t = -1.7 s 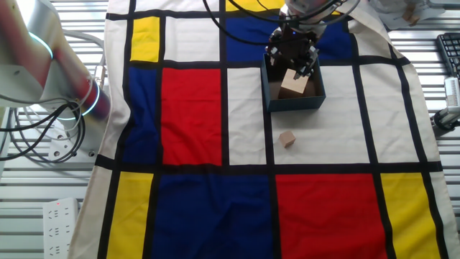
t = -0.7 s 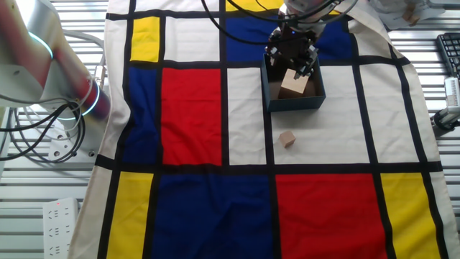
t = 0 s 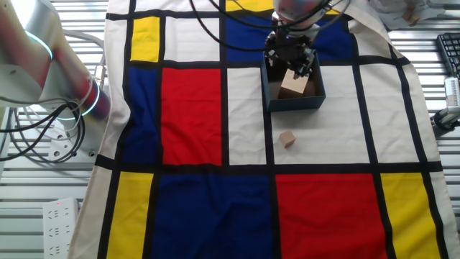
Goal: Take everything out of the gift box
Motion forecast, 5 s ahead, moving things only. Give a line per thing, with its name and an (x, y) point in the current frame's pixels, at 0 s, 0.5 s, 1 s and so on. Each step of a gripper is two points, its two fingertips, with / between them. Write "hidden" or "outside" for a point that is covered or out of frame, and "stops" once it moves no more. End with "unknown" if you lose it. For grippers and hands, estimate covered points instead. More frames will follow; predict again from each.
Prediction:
black robot gripper: (271, 65)/(295, 78) (272, 67)/(296, 80) (274, 68)/(298, 81) (277, 70)/(304, 81) (282, 70)/(312, 81) (281, 73)/(320, 84) (278, 74)/(322, 85) (280, 77)/(319, 87) (281, 79)/(315, 89) (281, 80)/(314, 90) (284, 80)/(311, 91)

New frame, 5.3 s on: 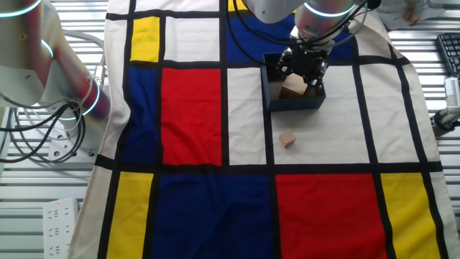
large wooden block: (294, 86) (294, 79) (293, 73) (293, 83) (291, 94) (280, 117) (277, 127) (272, 133) (275, 143) (277, 149) (277, 149)
black robot gripper: (285, 79)/(308, 91) (285, 70)/(307, 84) (285, 63)/(307, 79) (286, 72)/(307, 90) (284, 82)/(304, 102) (276, 106)/(294, 125) (273, 116)/(291, 136) (267, 121)/(287, 141) (264, 120)/(293, 143) (267, 116)/(298, 140) (279, 105)/(303, 128)

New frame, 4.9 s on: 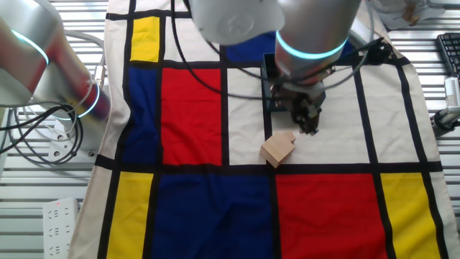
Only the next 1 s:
black robot gripper: (277, 109)/(303, 132) (286, 88)/(307, 111) (295, 67)/(310, 89)

